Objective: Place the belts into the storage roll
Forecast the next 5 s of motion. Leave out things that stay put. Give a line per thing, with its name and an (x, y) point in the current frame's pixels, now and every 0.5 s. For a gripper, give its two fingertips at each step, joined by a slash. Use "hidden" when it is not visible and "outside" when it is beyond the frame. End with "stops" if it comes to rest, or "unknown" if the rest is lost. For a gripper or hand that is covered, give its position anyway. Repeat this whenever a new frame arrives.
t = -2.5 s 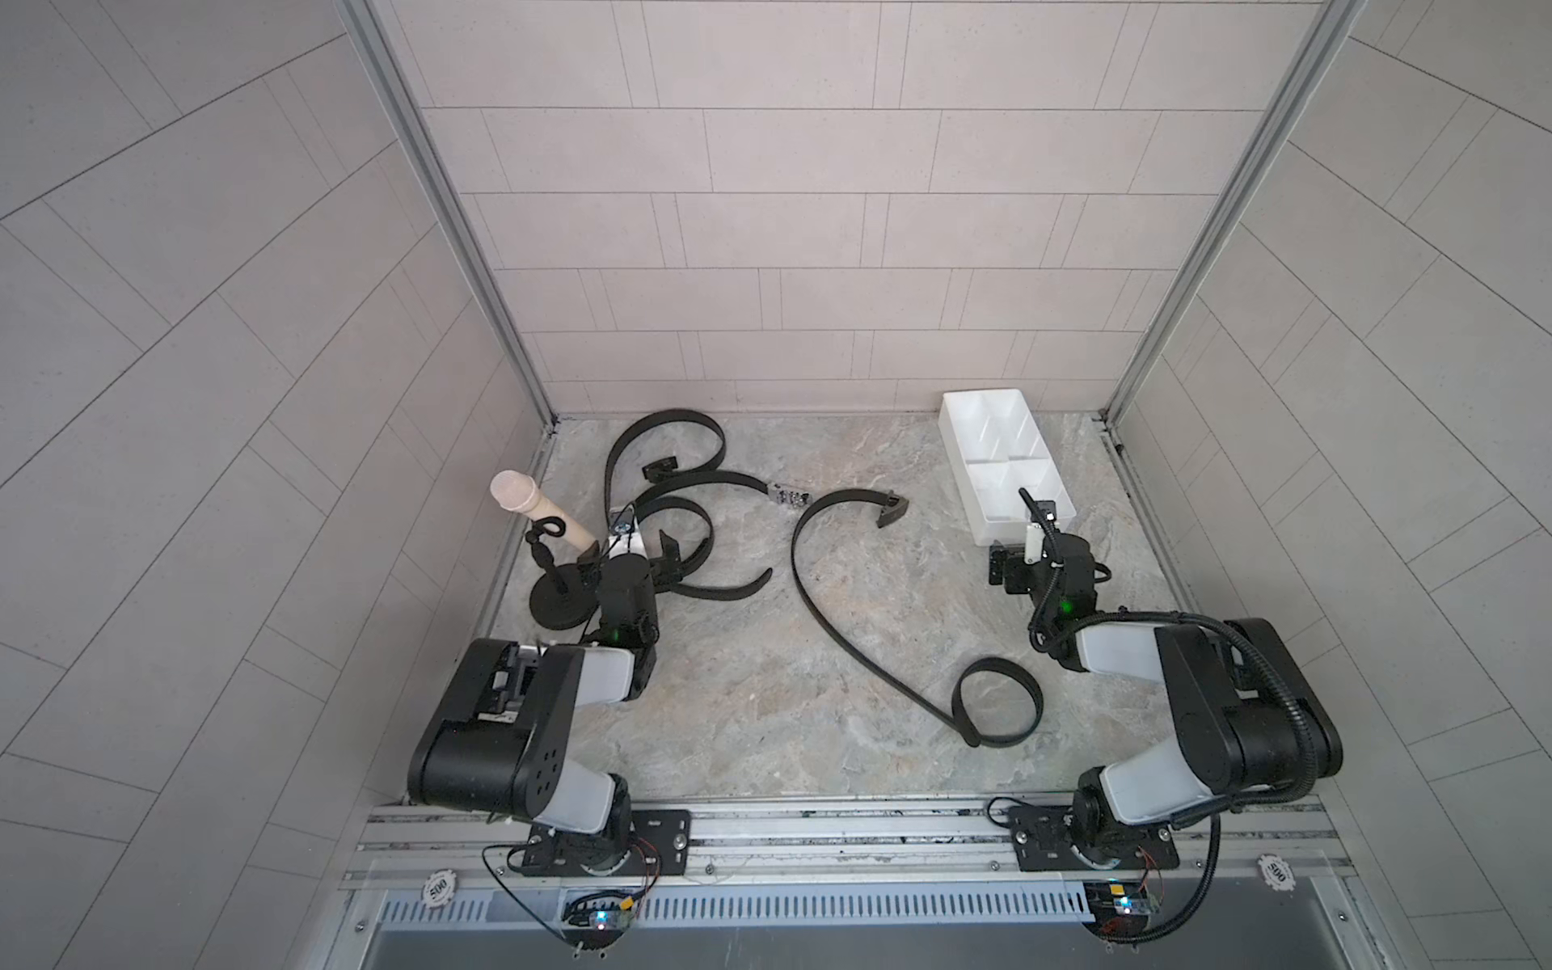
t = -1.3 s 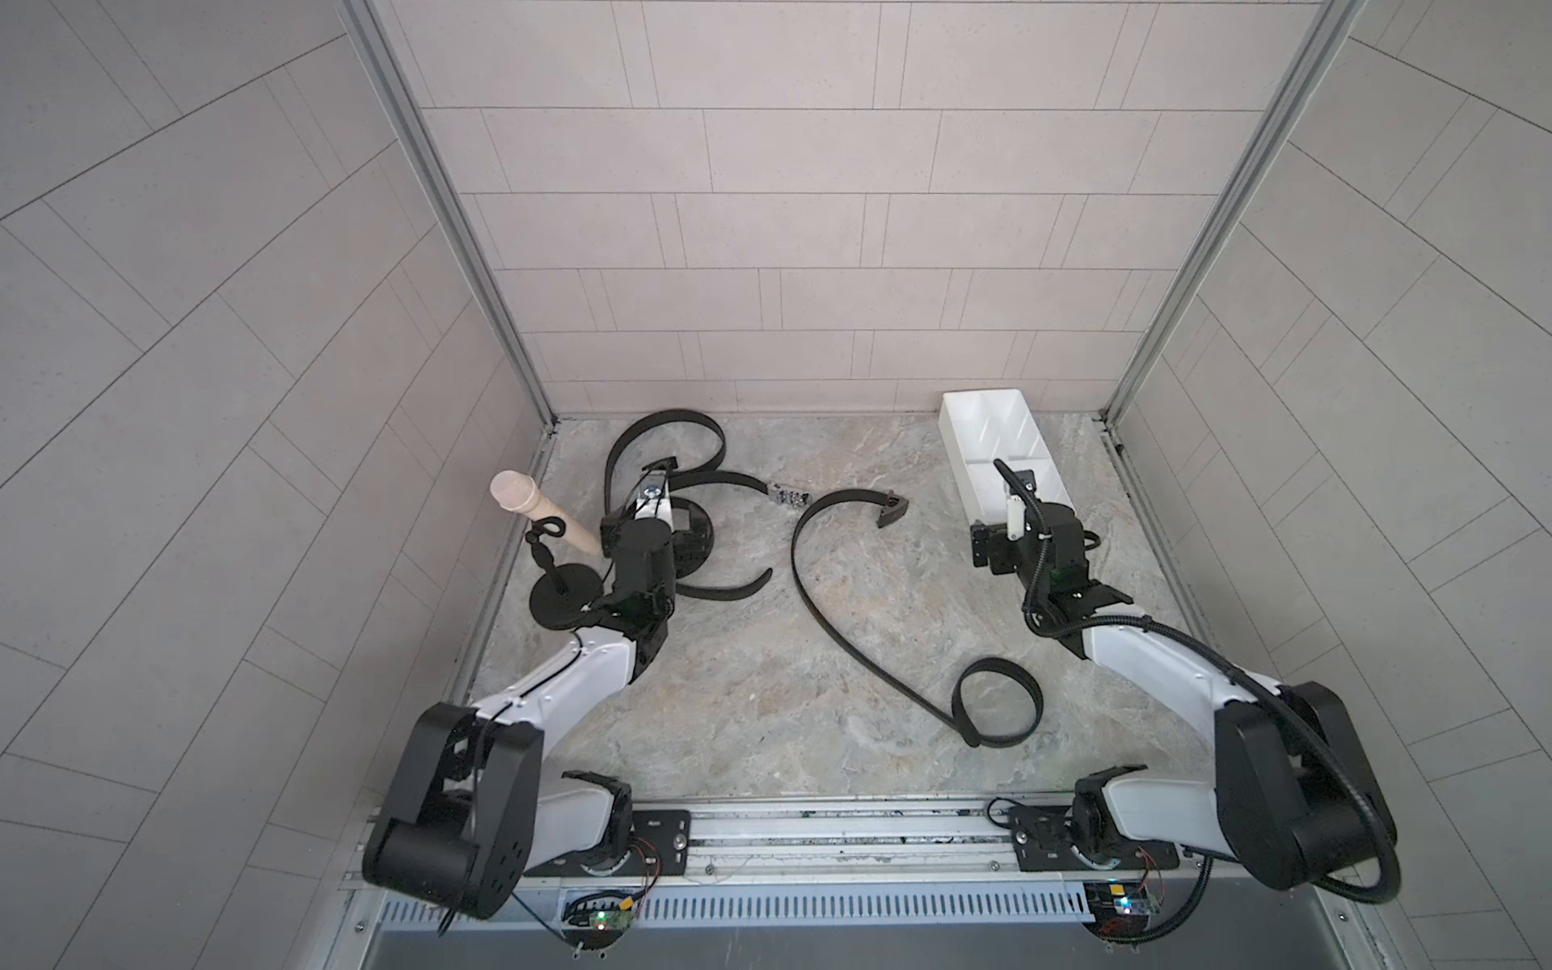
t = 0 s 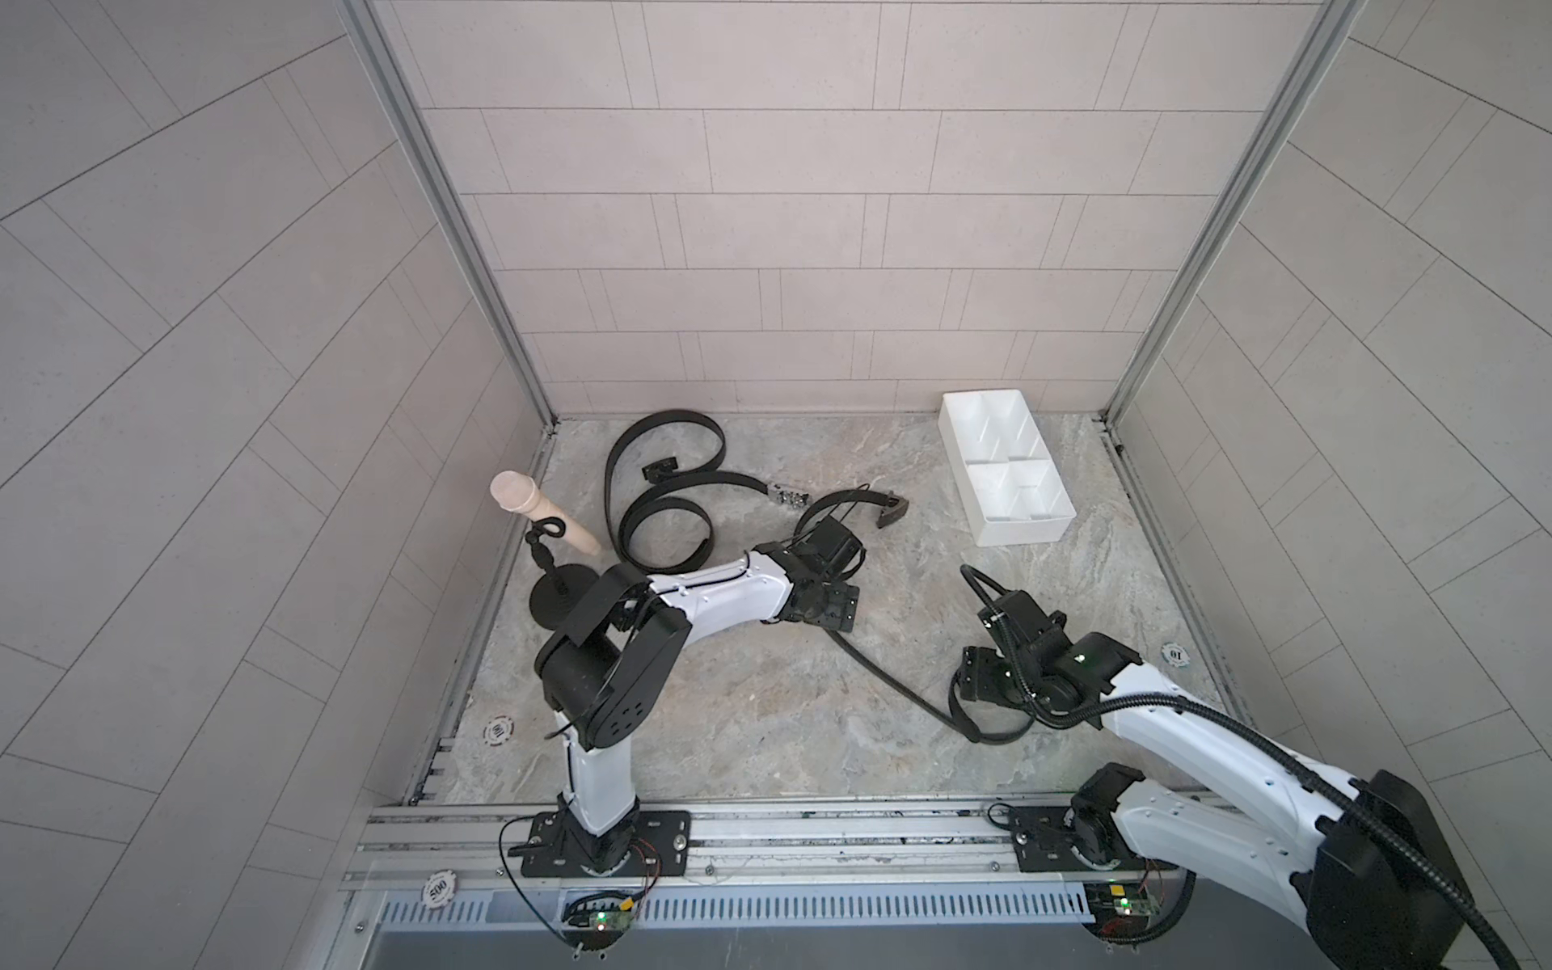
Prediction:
black belt with dark buckle: (914, 626) (903, 614) (893, 621) (875, 636) (865, 636) (860, 626) (856, 615) (856, 611) (852, 614) (843, 621) (838, 623)
left gripper: (808, 618)/(837, 597) (811, 615)/(823, 608) (794, 625)/(806, 620) (772, 635)/(784, 635) (764, 628)/(776, 628) (767, 614)/(779, 614) (771, 599)/(785, 600) (771, 594)/(788, 597) (784, 622)/(821, 639) (773, 649)/(801, 662) (769, 662)/(789, 671)
right gripper: (968, 679)/(1009, 681) (956, 669)/(982, 676) (947, 659)/(961, 664) (905, 646)/(917, 651) (865, 657)/(877, 662) (855, 652)/(867, 657) (853, 645)/(871, 648) (881, 622)/(914, 618) (887, 579)/(932, 579) (836, 546)/(881, 547) (811, 534)/(848, 539)

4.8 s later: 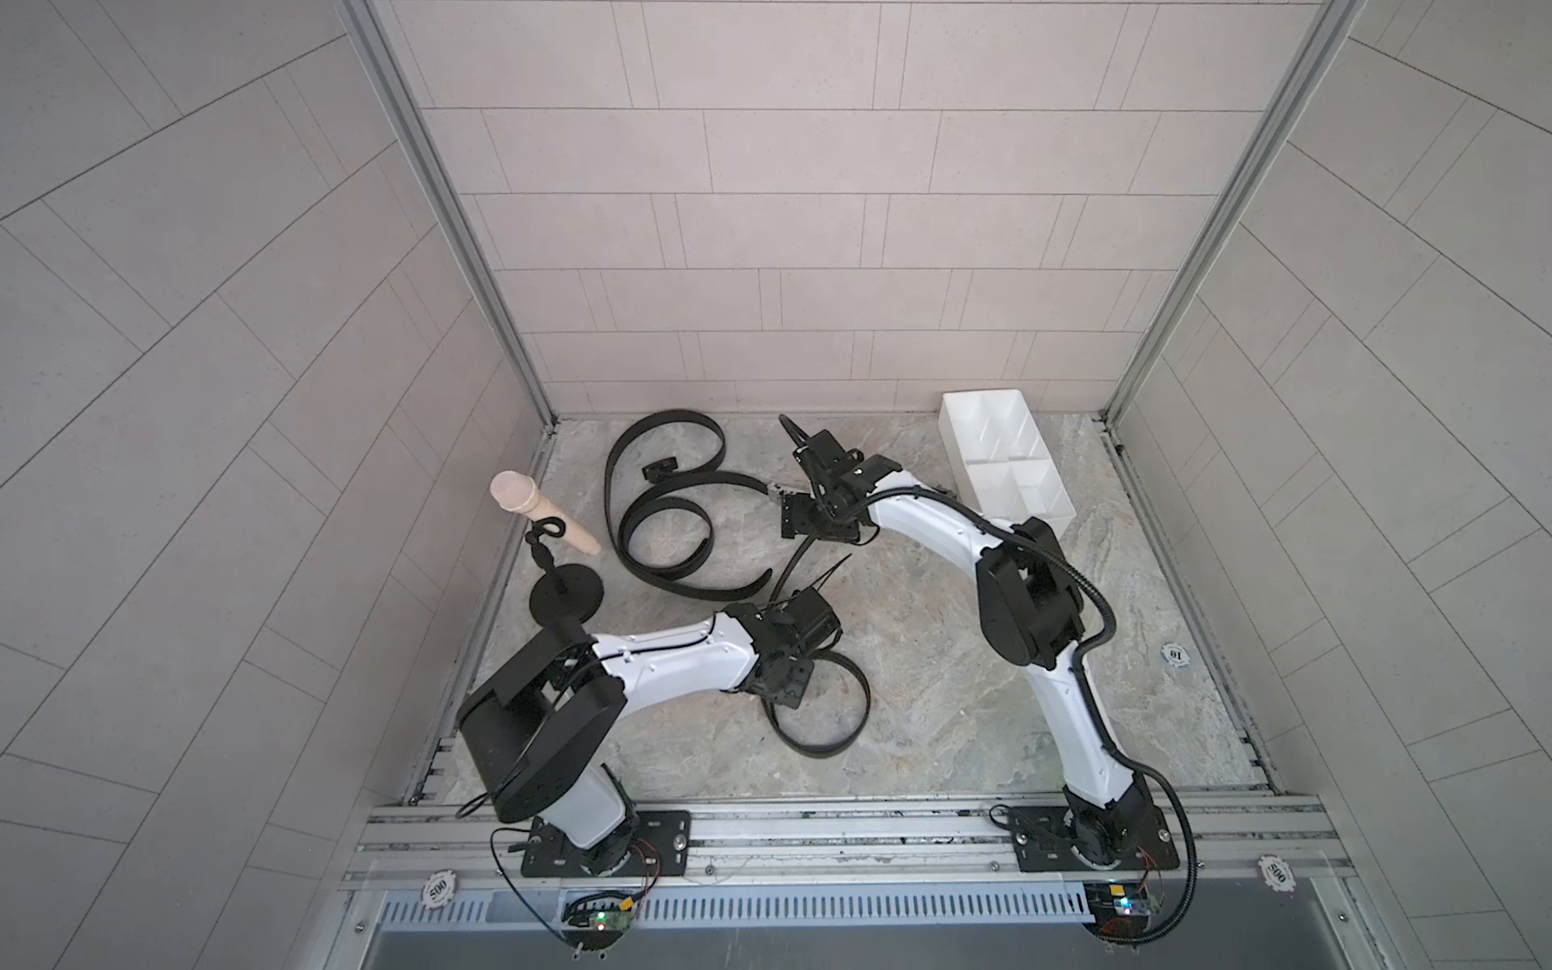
black belt with dark buckle: (837, 626) (846, 608) (876, 615) (909, 595) (929, 577) (929, 581) (924, 594) (910, 613) (897, 632) (880, 629) (861, 621)
left gripper: (766, 667)/(788, 677) (780, 636)/(794, 642) (803, 599)/(815, 604) (819, 574)/(831, 579) (827, 560)/(839, 565) (825, 560)/(837, 565) (823, 556)/(835, 561) (825, 546)/(837, 551) (827, 536)/(839, 540) (839, 539)/(851, 544) (854, 546)/(866, 550)
right gripper: (803, 524)/(846, 526) (864, 560)/(882, 565) (913, 635)/(923, 642) (942, 604)/(973, 611) (953, 551)/(999, 557) (945, 542)/(985, 545) (936, 571)/(965, 570) (918, 586)/(942, 583) (901, 601)/(919, 596) (898, 596)/(914, 597) (900, 587)/(914, 594)

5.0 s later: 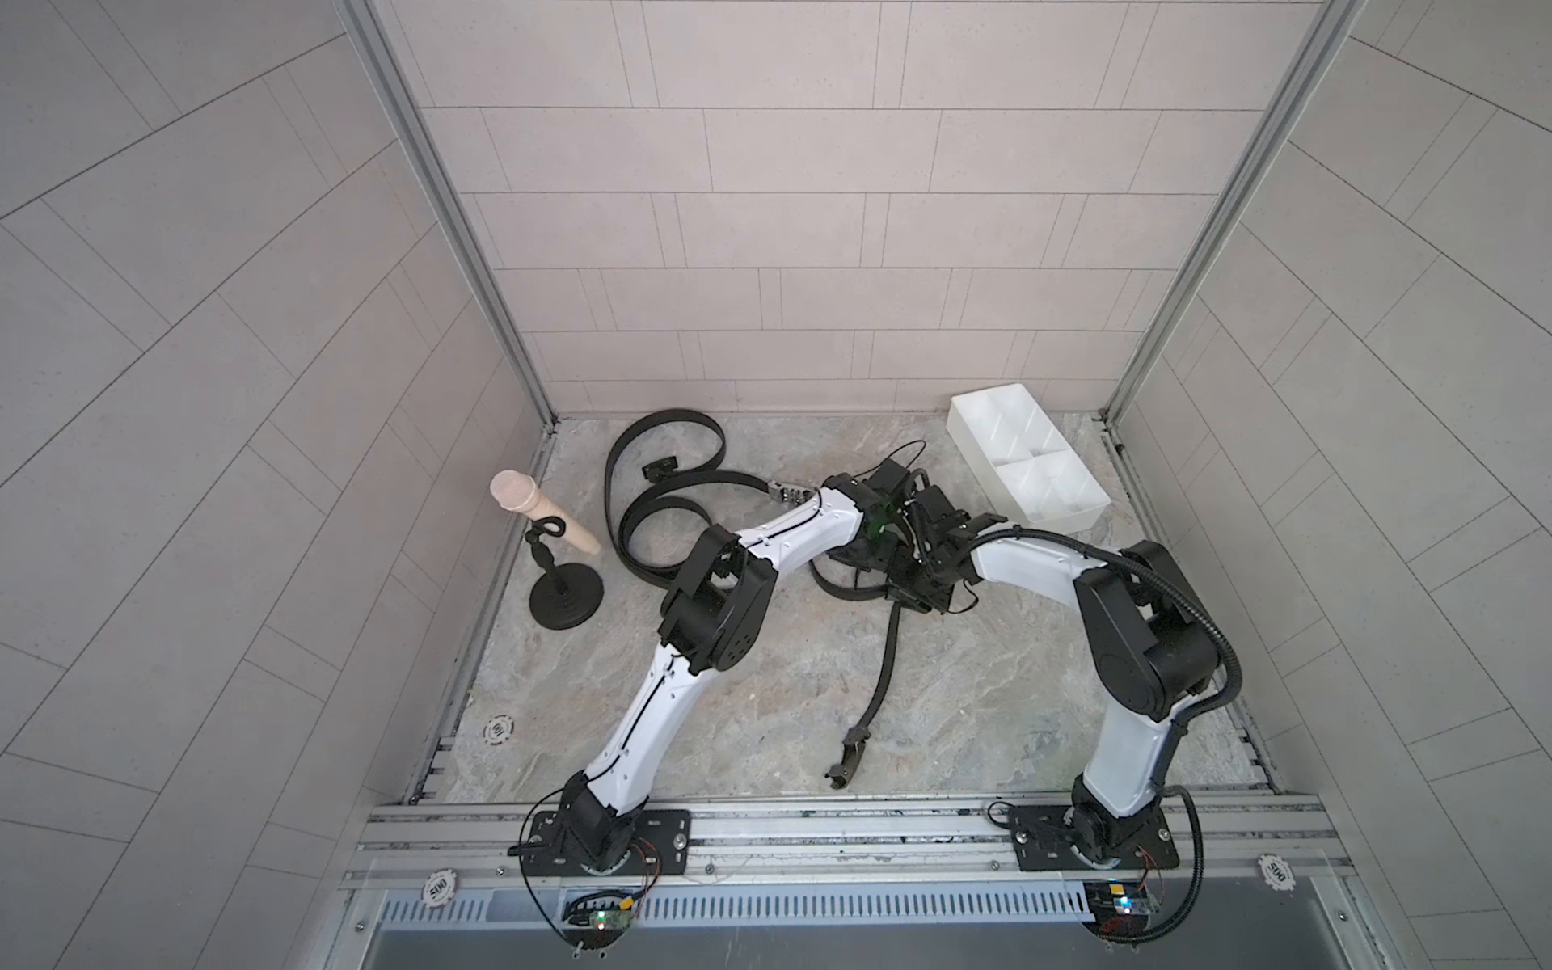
black belt with dark buckle: (861, 621) (867, 613) (868, 611) (874, 615) (872, 609) (872, 604) (873, 600) (879, 598) (892, 597) (897, 616) (899, 640)
left gripper: (854, 546)/(866, 550) (856, 540)/(882, 550) (842, 600)/(879, 616) (859, 647)/(891, 662) (823, 635)/(840, 645) (787, 615)/(797, 621) (760, 604)/(772, 607) (763, 589)/(775, 592) (796, 561)/(808, 568) (820, 555)/(831, 563) (842, 555)/(852, 563)
right gripper: (900, 587)/(914, 594) (934, 569)/(967, 582) (923, 551)/(958, 564) (925, 558)/(945, 564) (947, 570)/(961, 573) (959, 575)/(971, 576) (963, 575)/(975, 573) (970, 583)/(982, 580) (980, 600)/(992, 596) (970, 628)/(982, 623) (954, 658)/(966, 654)

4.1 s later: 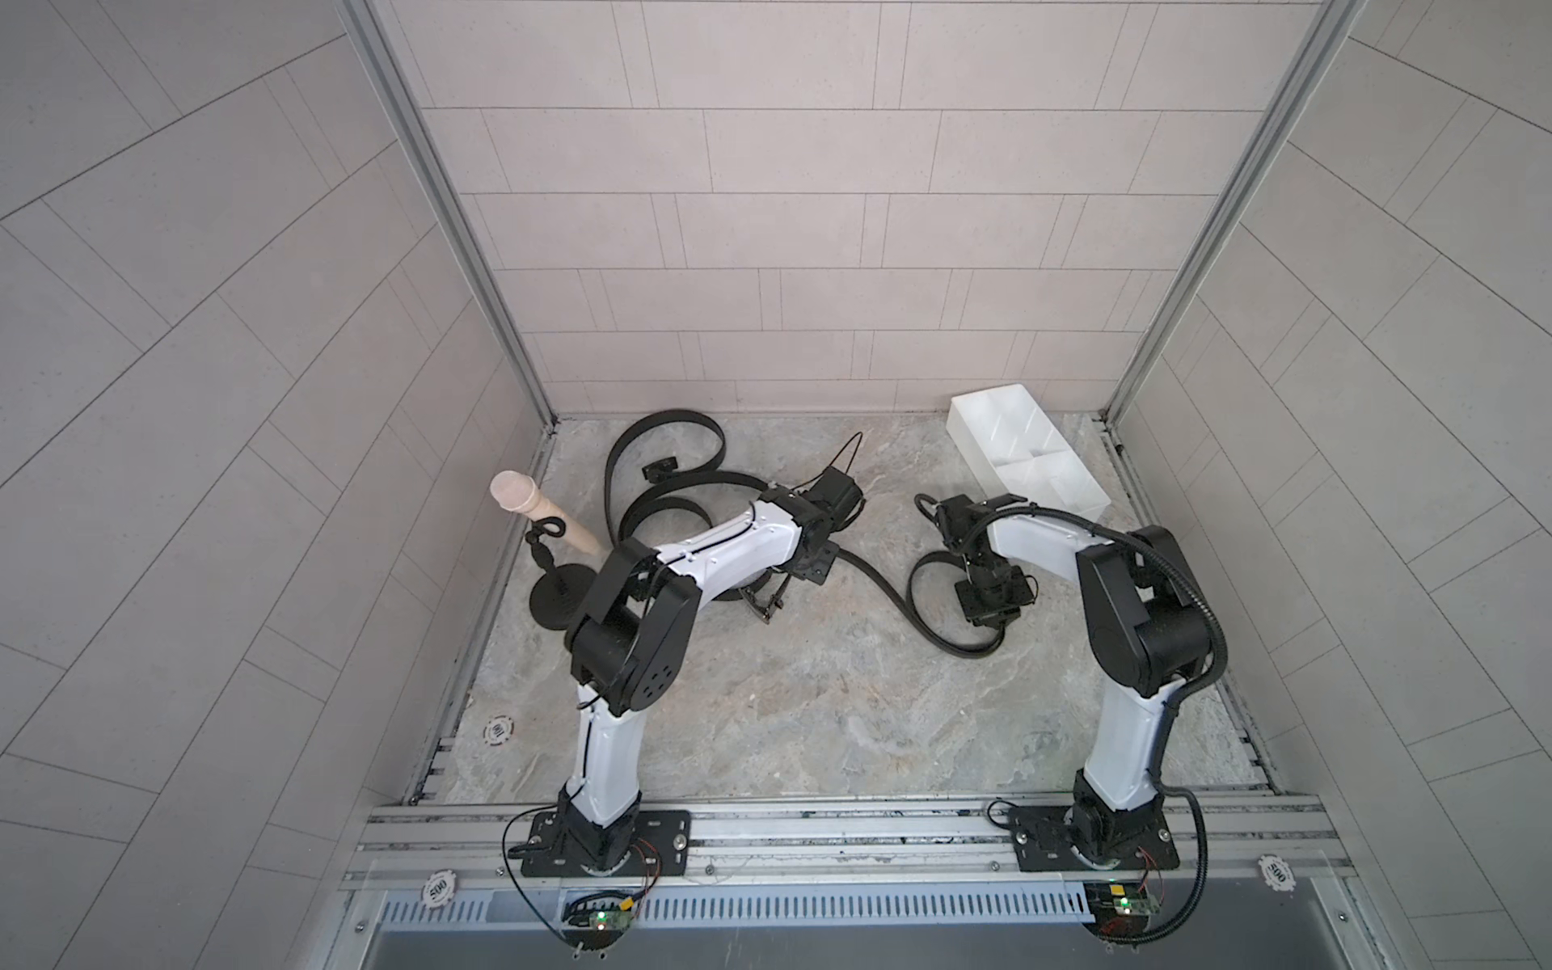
black belt with dark buckle: (895, 597) (897, 621) (900, 645) (866, 655) (856, 657) (841, 640) (841, 630) (846, 630) (849, 635) (861, 616) (861, 614)
left gripper: (803, 555)/(815, 563) (824, 555)/(835, 563) (846, 555)/(856, 563) (788, 577)/(800, 580) (788, 580)/(800, 582) (832, 577)/(844, 582) (783, 563)/(827, 570) (778, 628)/(815, 643) (795, 621)/(808, 626) (811, 585)/(823, 590) (809, 588)/(821, 593)
right gripper: (982, 604)/(994, 599) (966, 634)/(978, 629) (951, 664)/(963, 660) (922, 667)/(934, 662) (897, 672)/(909, 667) (873, 672)/(885, 664) (892, 633)/(931, 621) (873, 560)/(917, 567) (866, 563)/(885, 567) (926, 568)/(938, 576) (933, 572)/(945, 580)

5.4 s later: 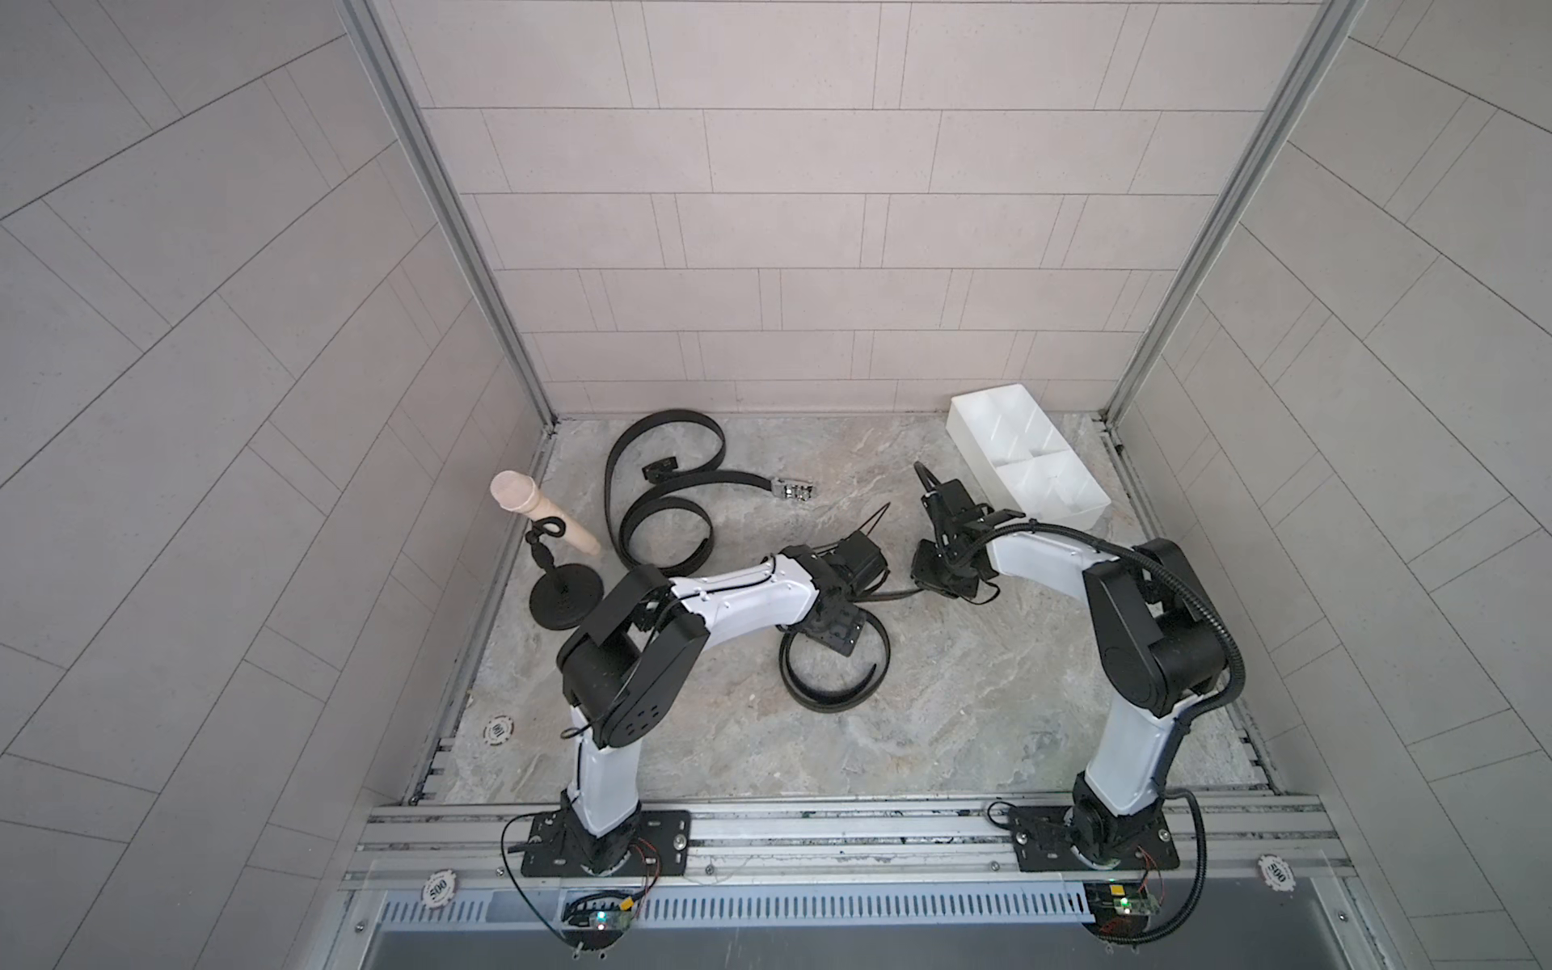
black belt with dark buckle: (861, 638) (864, 627) (869, 620) (873, 616) (877, 613) (886, 605) (890, 596) (883, 586) (853, 604) stops
left gripper: (822, 621)/(834, 628) (817, 591)/(829, 599) (800, 605)/(822, 615) (781, 637)/(820, 641) (789, 641)/(821, 637) (799, 626)/(815, 622) (800, 598)/(812, 596) (798, 565)/(811, 563) (796, 546)/(808, 546) (807, 547)/(819, 547) (797, 559)/(825, 559)
right gripper: (931, 572)/(943, 580) (947, 609)/(959, 616) (947, 606)/(975, 611) (932, 583)/(976, 586) (921, 583)/(960, 582) (923, 590)/(951, 586) (934, 590)/(951, 585) (948, 595)/(962, 590) (873, 631)/(888, 629) (892, 582)/(924, 587) (898, 569)/(925, 572)

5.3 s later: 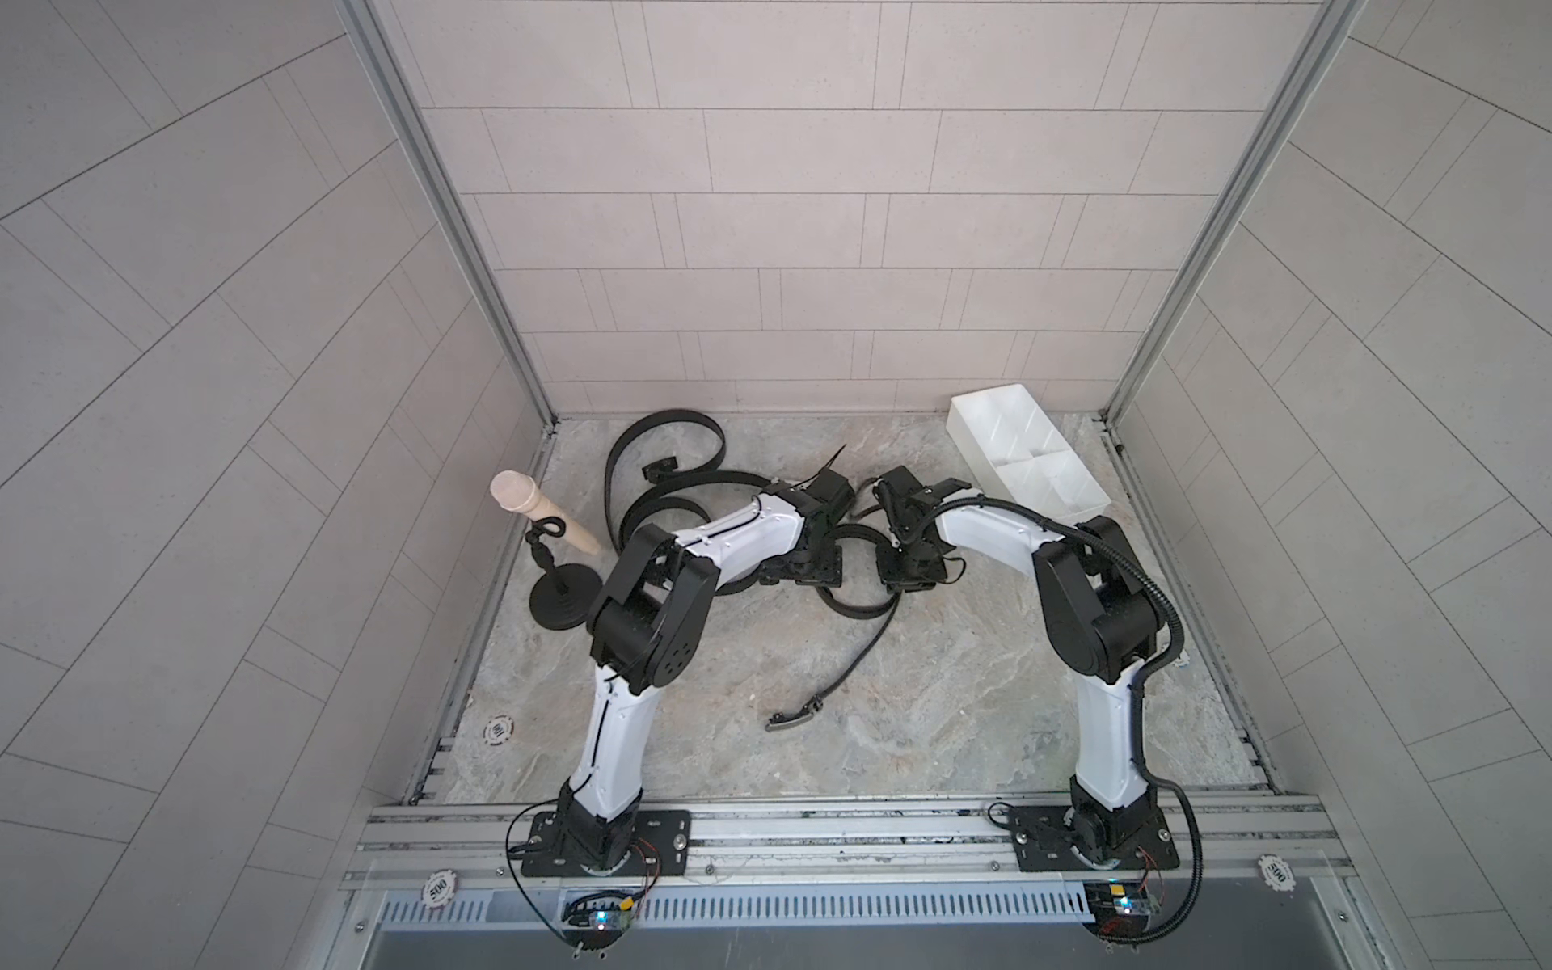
black belt with dark buckle: (844, 609) (844, 609) (849, 609) (849, 609) (849, 604) (849, 599) (865, 601) (882, 602) (893, 607) (883, 623) (875, 635)
left gripper: (788, 567)/(827, 567) (818, 614)/(859, 628) (824, 634)/(845, 643) (795, 628)/(808, 633) (772, 623)/(784, 627) (749, 618)/(761, 621) (780, 591)/(792, 595) (810, 563)/(822, 569) (836, 541)/(848, 548) (844, 541)/(857, 548) (851, 541)/(863, 548)
right gripper: (895, 570)/(914, 570) (897, 570)/(912, 570) (908, 566)/(921, 566) (912, 563)/(924, 560) (923, 560)/(935, 557) (934, 558)/(946, 553) (941, 575)/(954, 570) (949, 592)/(961, 588) (950, 612)/(962, 607) (922, 641)/(934, 635) (900, 664)/(912, 657)

